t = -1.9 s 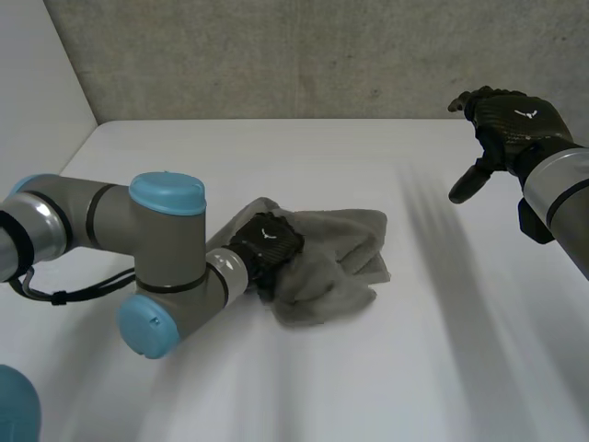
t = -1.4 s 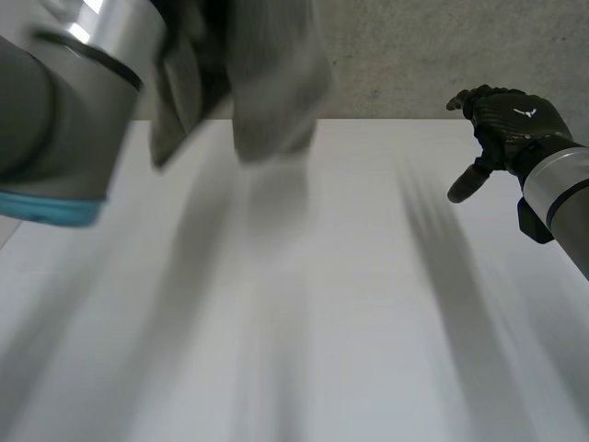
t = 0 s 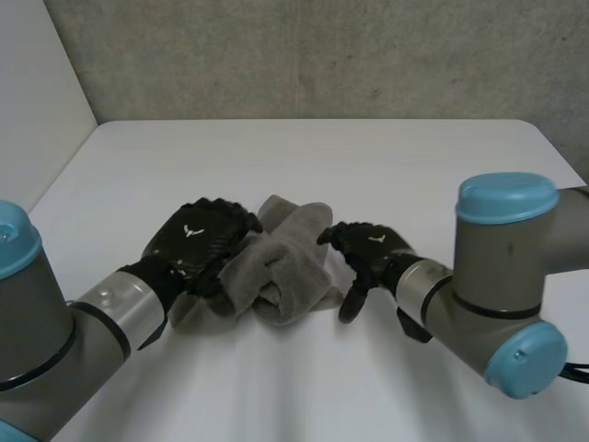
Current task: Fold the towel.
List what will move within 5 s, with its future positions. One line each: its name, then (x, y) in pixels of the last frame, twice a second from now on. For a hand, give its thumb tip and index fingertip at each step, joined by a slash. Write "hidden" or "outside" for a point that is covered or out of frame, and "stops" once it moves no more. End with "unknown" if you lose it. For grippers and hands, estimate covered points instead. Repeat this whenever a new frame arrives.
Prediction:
gray towel: (271, 267) (296, 267) (321, 268) (333, 271) (337, 231) (335, 208) (332, 278) (335, 287) (334, 287) (339, 290) (339, 290)
left robot hand: (227, 312)/(259, 228) (230, 326)/(256, 258) (233, 340)/(254, 287) (233, 312)/(250, 272) (223, 211)/(236, 179) (208, 181)/(219, 151) (214, 274)/(226, 251) (217, 293)/(228, 273) (209, 299)/(219, 279) (206, 318)/(218, 296) (187, 308)/(197, 290)
right robot hand: (344, 319)/(319, 241) (374, 291)/(353, 232) (404, 263)/(386, 222) (411, 258)/(392, 224) (419, 199)/(400, 165) (440, 169)/(420, 141) (443, 298)/(413, 265) (466, 337)/(435, 292) (471, 288)/(456, 270) (499, 274)/(487, 258) (500, 277)/(488, 260)

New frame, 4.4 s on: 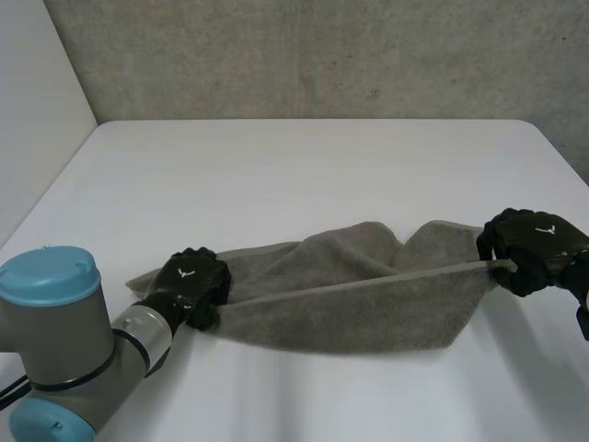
gray towel: (338, 290) (340, 290) (342, 249) (339, 196) (318, 217) (310, 255) (311, 258) (321, 216) (321, 154) (318, 201) (326, 252)
left robot hand: (212, 321)/(223, 299) (190, 309)/(200, 290) (177, 227)/(185, 210) (164, 129)/(170, 113) (144, 181)/(154, 168) (129, 214)/(138, 202) (132, 210)/(141, 197) (157, 162)/(167, 148) (147, 94)/(156, 78) (141, 152)/(149, 140) (151, 203)/(160, 190)
right robot hand: (497, 274)/(485, 258) (501, 276)/(489, 259) (485, 222)/(473, 204) (463, 150)/(452, 133) (463, 188)/(451, 174) (494, 225)/(480, 210) (481, 222)/(467, 208) (473, 144)/(461, 128) (484, 71)/(475, 53) (478, 158)/(468, 144) (486, 200)/(474, 187)

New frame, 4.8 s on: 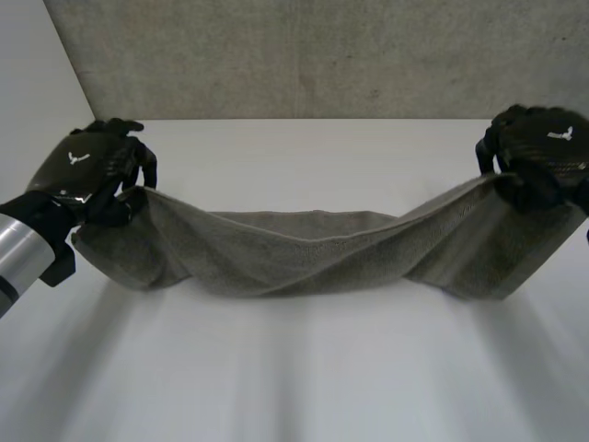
gray towel: (327, 245) (324, 262) (321, 250) (315, 260) (315, 260) (315, 260) (322, 260) (324, 260) (322, 258) (352, 256) (368, 257)
left robot hand: (141, 199)/(150, 186) (166, 208)/(176, 196) (174, 203)/(185, 190) (180, 225)/(209, 157) (166, 285)/(200, 213) (170, 302)/(187, 246) (150, 304)/(167, 257) (144, 300)/(161, 256) (144, 282)/(156, 257) (136, 272)/(151, 224) (133, 264)/(152, 189)
right robot hand: (499, 185)/(487, 172) (467, 223)/(456, 210) (455, 202)/(445, 191) (455, 221)/(428, 151) (479, 305)/(440, 236) (485, 301)/(465, 265) (511, 319)/(486, 262) (504, 318)/(485, 256) (503, 300)/(489, 268) (531, 225)/(517, 203) (497, 182)/(481, 156)

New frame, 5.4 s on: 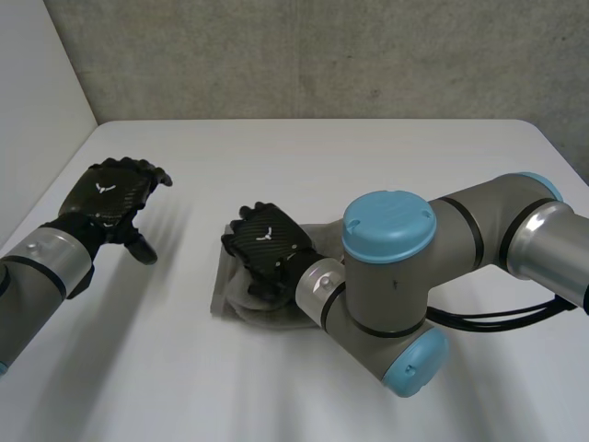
gray towel: (310, 274) (310, 274) (306, 275) (302, 276) (299, 276) (297, 277) (297, 277) (299, 278) (301, 284) (307, 285) (336, 293)
left robot hand: (152, 260)/(169, 183) (248, 268)/(273, 182) (233, 274)/(254, 207) (218, 280)/(234, 231) (204, 285)/(215, 250) (199, 288)/(209, 248) (194, 287)/(206, 242) (191, 286)/(205, 237) (199, 292)/(214, 242) (209, 300)/(224, 248) (200, 296)/(214, 244)
right robot hand: (252, 290)/(228, 248) (382, 289)/(352, 208) (387, 306)/(357, 233) (392, 322)/(362, 259) (397, 335)/(366, 279) (400, 331)/(371, 279) (394, 320)/(372, 282) (394, 311)/(376, 280) (418, 312)/(396, 267) (424, 310)/(408, 279) (462, 295)/(447, 271)

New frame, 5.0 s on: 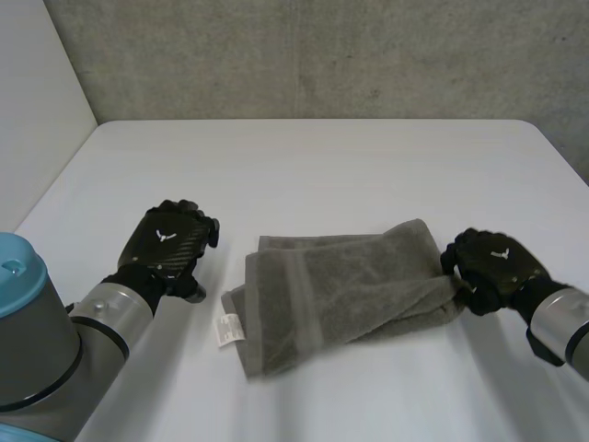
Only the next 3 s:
gray towel: (336, 293) (300, 299) (296, 302) (295, 303) stops
left robot hand: (200, 296)/(214, 244) (192, 276)/(207, 205) (210, 257)/(221, 179) (256, 270)/(265, 191) (283, 324)/(290, 255) (267, 313)/(269, 243) (236, 230)/(246, 140)
right robot hand: (462, 295)/(447, 271) (310, 291)/(283, 255) (292, 328)/(262, 269) (346, 316)/(317, 234) (350, 331)/(325, 256) (353, 314)/(329, 236) (409, 221)/(399, 129)

